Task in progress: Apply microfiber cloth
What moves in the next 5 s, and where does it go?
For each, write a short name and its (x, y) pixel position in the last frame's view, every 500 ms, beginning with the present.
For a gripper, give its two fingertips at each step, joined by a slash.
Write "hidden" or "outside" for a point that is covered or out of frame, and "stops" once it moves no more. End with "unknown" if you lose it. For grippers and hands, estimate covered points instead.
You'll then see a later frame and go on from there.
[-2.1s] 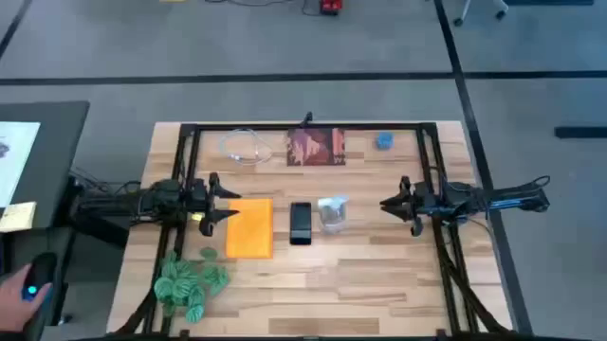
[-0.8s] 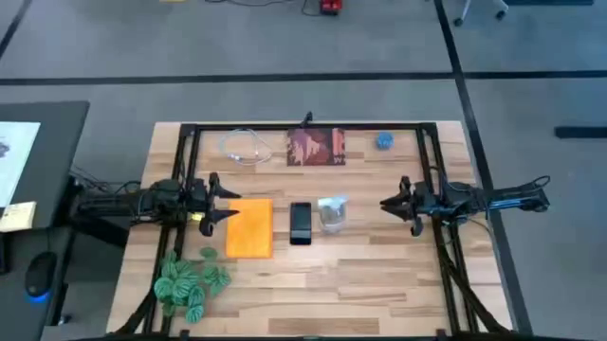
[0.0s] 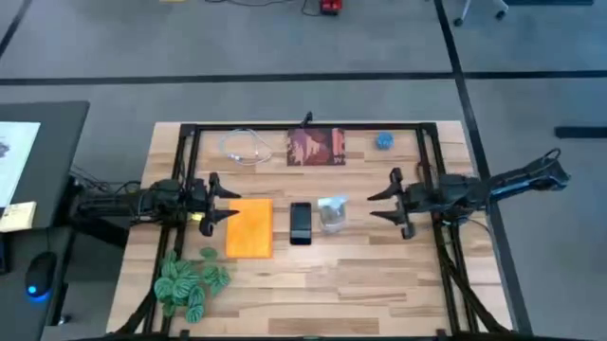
clear spray bottle: (332, 214) (331, 214) (333, 212) (339, 217) (350, 253) (358, 282) (355, 283) (352, 285) (353, 285) (359, 284) (379, 280)
right gripper: (367, 199)/(370, 213) (342, 196)/(347, 216) (329, 194)/(332, 212) (334, 200)/(331, 211) (348, 237)/(344, 249) (359, 267)/(353, 281) (356, 265)/(348, 287) (353, 262)/(343, 293) (356, 268)/(351, 289) (358, 272)/(357, 283) (380, 262)/(377, 272)

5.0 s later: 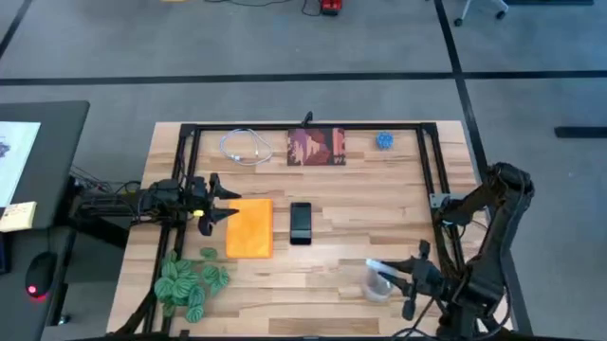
black smartphone: (301, 224) (301, 224) (301, 224) (301, 224) (301, 224) (303, 224) (318, 223) (328, 221) (334, 221) (347, 220) (350, 214)
orange microfiber cloth: (249, 228) (249, 228) (249, 228) (249, 228) (249, 228) (254, 228) (275, 228) (281, 228) (286, 227) (296, 225) (301, 224)
left gripper: (242, 196)/(240, 211) (242, 196)/(240, 211) (242, 194)/(240, 209) (242, 187)/(242, 198) (247, 190)/(249, 197) (256, 207)/(256, 215) (288, 212)/(288, 219) (310, 205)/(310, 209) (320, 212)/(319, 218) (335, 216)/(334, 222) (329, 214)/(328, 220)
right gripper: (380, 262)/(377, 272) (376, 260)/(372, 271) (378, 249)/(373, 277) (353, 202)/(356, 228) (292, 201)/(307, 213) (291, 220)/(299, 226) (307, 218)/(314, 226) (335, 207)/(342, 216) (355, 208)/(361, 212) (347, 214)/(359, 221) (346, 212)/(357, 220)

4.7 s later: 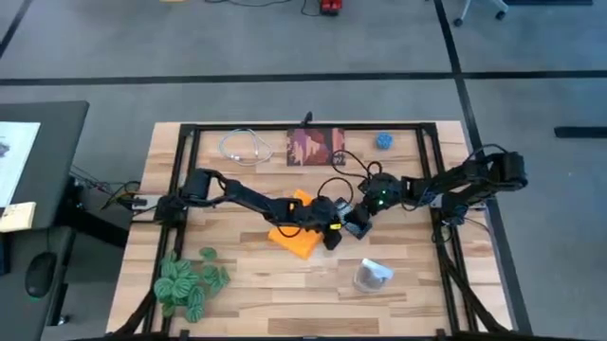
black smartphone: (352, 219) (349, 210) (347, 204) (345, 209) (340, 208) (327, 215) (311, 224) (306, 230) (306, 222) (307, 210) (307, 208)
left gripper: (341, 214)/(340, 220) (321, 214)/(320, 220) (294, 218)/(293, 224) (282, 242)/(279, 249) (295, 240)/(291, 248) (298, 235)/(295, 244) (298, 232)/(297, 242) (297, 232)/(297, 243) (293, 235)/(293, 246) (288, 228)/(289, 238) (295, 217)/(297, 230)
right gripper: (345, 216)/(359, 224) (347, 210)/(355, 217) (349, 205)/(352, 211) (344, 211)/(347, 216) (339, 208)/(341, 212) (328, 213)/(329, 218) (317, 221)/(315, 226) (310, 225)/(310, 231) (309, 218)/(308, 224) (306, 209)/(306, 213) (304, 208)/(306, 213)

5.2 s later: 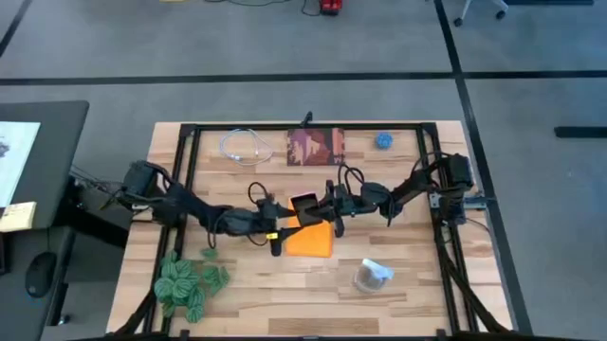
clear spray bottle: (373, 275) (373, 275) (373, 275) (373, 275) (373, 275) (372, 275) (367, 275) (359, 275) (357, 271) (365, 260) (373, 250)
black smartphone: (306, 209) (306, 211) (307, 214) (303, 219) (303, 221) stops
left gripper: (300, 212)/(303, 227) (319, 210)/(321, 224) (317, 219)/(318, 223) (312, 226)/(312, 230) (312, 228)/(312, 231) stops
right gripper: (304, 210)/(306, 214) (304, 211)/(306, 215) (309, 208)/(312, 219) (338, 207)/(341, 227) (380, 255)/(387, 270) (394, 275)/(402, 294) (382, 271)/(388, 292) (365, 263)/(366, 282) (358, 253)/(356, 271) (367, 242)/(361, 257) (377, 231)/(366, 242)

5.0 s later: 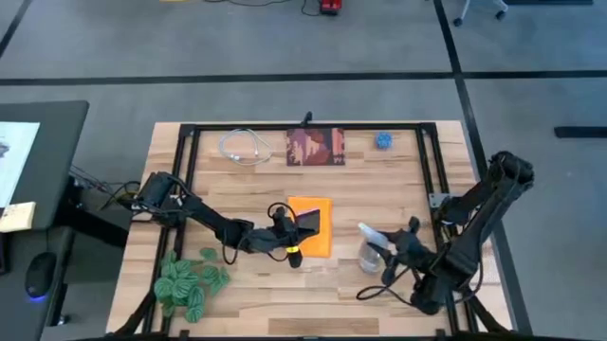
clear spray bottle: (373, 250) (377, 256) (377, 261) (368, 272) (366, 270) (366, 271) (363, 272) (352, 273) (357, 278) stops
right gripper: (377, 231)/(366, 242) (378, 237)/(365, 260) (382, 244)/(380, 270) (363, 257)/(360, 281) (354, 247)/(349, 273) (370, 258)/(368, 271) (370, 251)/(367, 261) (360, 256)/(360, 260) (361, 263)/(360, 274) (382, 273)/(383, 293) (381, 267)/(381, 294)

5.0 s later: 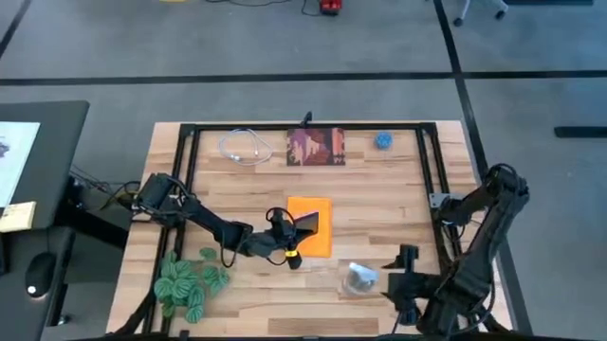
clear spray bottle: (359, 278) (358, 280) (358, 280) (355, 282) (350, 285) (347, 273) (347, 264) (347, 264) (345, 263) (344, 263) (341, 260)
right gripper: (381, 267)/(381, 294) (373, 277)/(369, 305) (364, 270)/(369, 296) (357, 268)/(365, 290) (350, 274)/(356, 291) (349, 264)/(351, 279) (350, 253)/(350, 271) (348, 250)/(350, 271) (343, 247)/(350, 270) (339, 244)/(350, 269) (332, 241)/(342, 272)

